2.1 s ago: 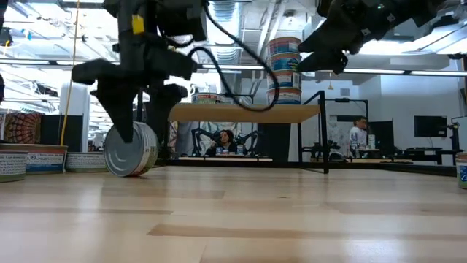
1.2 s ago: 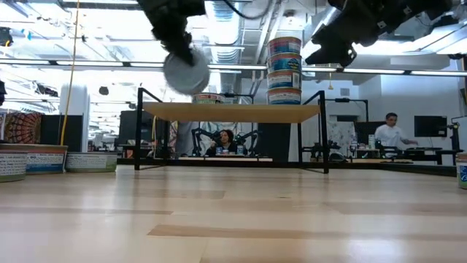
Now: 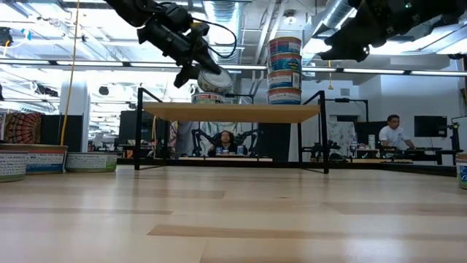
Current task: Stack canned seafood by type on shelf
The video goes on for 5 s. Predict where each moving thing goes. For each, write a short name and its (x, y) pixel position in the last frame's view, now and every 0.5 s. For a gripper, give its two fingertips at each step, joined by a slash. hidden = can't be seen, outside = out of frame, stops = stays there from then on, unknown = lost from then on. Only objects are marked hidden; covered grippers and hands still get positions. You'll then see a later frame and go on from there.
green-label seafood can: (215, 81) (215, 82) (212, 83) (208, 88) stops
blue and orange seafood can: (36, 159) (36, 159) (36, 159) (36, 159) (36, 159) (36, 159) (38, 159) (43, 160) (47, 160) (86, 161) (134, 163)
robot's left gripper: (213, 81)/(217, 73) (212, 82)/(217, 73) (207, 83)/(214, 70) (207, 67)/(210, 62) (144, 69)/(135, 68) (66, 107)/(53, 118) (76, 137)/(62, 148) (79, 116)/(69, 127) (64, 134)/(47, 147) (166, 107)/(160, 110) (142, 126)/(112, 134)
robot's right gripper: (325, 45)/(321, 58) (324, 46)/(320, 59) (324, 46)/(320, 59) (324, 47)/(321, 60) (320, 39)/(318, 53) (320, 9)/(315, 33) outside/(315, 25) outside/(316, 25) (323, 0)/(316, 25) (324, 4)/(317, 28) (325, 7)/(317, 31)

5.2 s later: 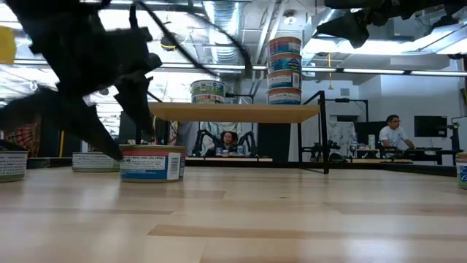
blue and orange seafood can: (153, 164) (187, 163) (215, 163) (214, 162) (210, 155) (206, 150) (210, 150) (208, 150) (198, 150) (210, 94) (236, 48)
robot's left gripper: (150, 136)/(123, 156) (177, 146)/(166, 169) (206, 145)/(197, 163) (206, 151)/(200, 160) (195, 159)/(195, 159) (183, 156)/(183, 156) (224, 103)/(219, 101) (217, 123)/(206, 120) (201, 147)/(185, 148) (202, 109)/(194, 106) (253, 22)/(252, 18)
robot's right gripper: (324, 7)/(317, 31) (324, 6)/(317, 30) (325, 8)/(318, 32) (325, 8)/(318, 32) (325, 8)/(318, 32) (325, 8)/(317, 31) (329, 10)/(320, 34) (332, 12)/(322, 35) (332, 11)/(322, 34) (333, 33)/(324, 52) (280, 39)/(278, 50)

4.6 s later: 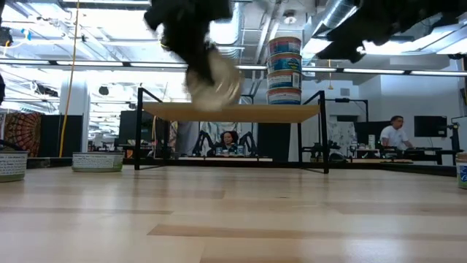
blue and orange seafood can: (214, 80) (242, 40) (264, 5) (262, 3) (260, 1) (259, 1) (259, 1) (272, 1) (285, 6) (284, 17) (279, 28)
robot's left gripper: (215, 87)/(209, 83) (259, 17)/(259, 15) (264, 11)/(264, 9) (263, 4)/(263, 1) outside outside outside outside (236, 15)/(236, 18) (226, 7)/(232, 14) (219, 14)/(226, 23)
robot's right gripper: (325, 42)/(316, 58) (272, 34)/(271, 46) (272, 15)/(272, 26) (276, 21)/(275, 33) (280, 10)/(279, 22) outside outside outside outside/(300, 6) (284, 10)/(286, 26) (284, 18)/(286, 35)

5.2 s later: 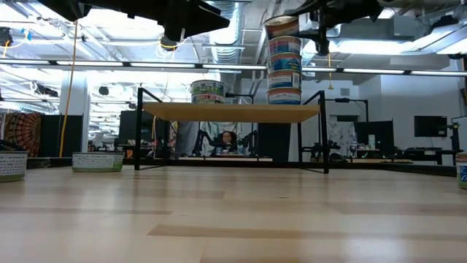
robot's left gripper: (219, 13)/(226, 23) (219, 14)/(226, 24) (218, 16)/(226, 27) (218, 15)/(225, 25) (218, 14)/(225, 24) (218, 14)/(225, 24) (210, 13)/(216, 22) (170, 58)/(159, 54) (103, 107)/(86, 102) (100, 114)/(96, 119) (99, 140)/(94, 151)
robot's right gripper: (287, 18)/(289, 37) (291, 22)/(294, 43) (294, 17)/(297, 39) (292, 20)/(296, 42) (296, 17)/(300, 39) (294, 23)/(300, 44) (302, 15)/(307, 36) (324, 24)/(326, 46) (337, 34)/(335, 57) (307, 26)/(305, 51) (294, 36)/(292, 63)

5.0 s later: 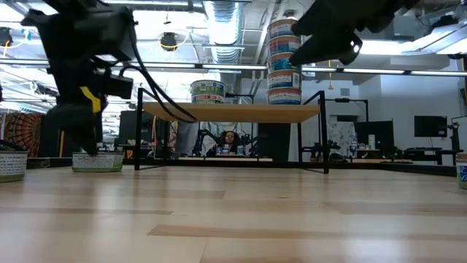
green-label seafood can: (97, 162) (124, 164) (155, 167) (155, 167) (155, 167) (156, 167) (159, 167) (164, 161) (158, 148) stops
robot's left gripper: (99, 140)/(94, 151) (124, 158)/(115, 163) (177, 111)/(163, 99) (162, 106)/(147, 98) (130, 110)/(103, 113) (149, 145)/(124, 168) (145, 162)/(138, 169) (137, 168)/(137, 168) (120, 147)/(120, 147) (178, 98)/(167, 95) (169, 132)/(150, 134)
robot's right gripper: (294, 36)/(292, 63) (293, 31)/(290, 60) (291, 34)/(289, 61) (291, 37)/(289, 63) (298, 38)/(294, 65) (296, 31)/(292, 60) (295, 31)/(292, 60) (295, 31)/(292, 60) (294, 30)/(291, 59) (301, 60)/(299, 79) (310, 91)/(308, 104)

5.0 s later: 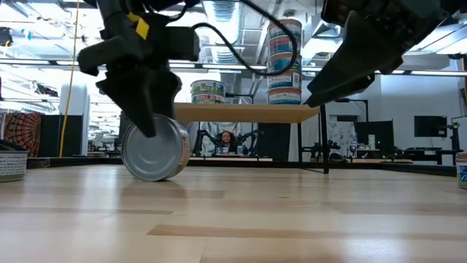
green-label seafood can: (155, 148) (142, 145) (218, 39) (210, 59) (213, 68) (211, 69) (210, 72) (209, 76) stops
robot's left gripper: (169, 132)/(150, 134) (148, 132)/(137, 131) (210, 39)/(211, 34) (200, 59)/(203, 52) (207, 71)/(210, 62) (202, 75)/(206, 65) (201, 78)/(207, 61) (199, 68)/(206, 58) (188, 44)/(178, 45) (61, 81)/(30, 70) (17, 132)/outside
robot's right gripper: (310, 91)/(308, 104) (316, 90)/(312, 105) (322, 89)/(317, 102) (307, 70)/(306, 78) (323, 42)/(317, 54) (315, 40)/(312, 52) (313, 38)/(310, 51) (313, 41)/(310, 53) (314, 40)/(311, 53) (300, 4)/(297, 23) (295, 1)/(292, 20)

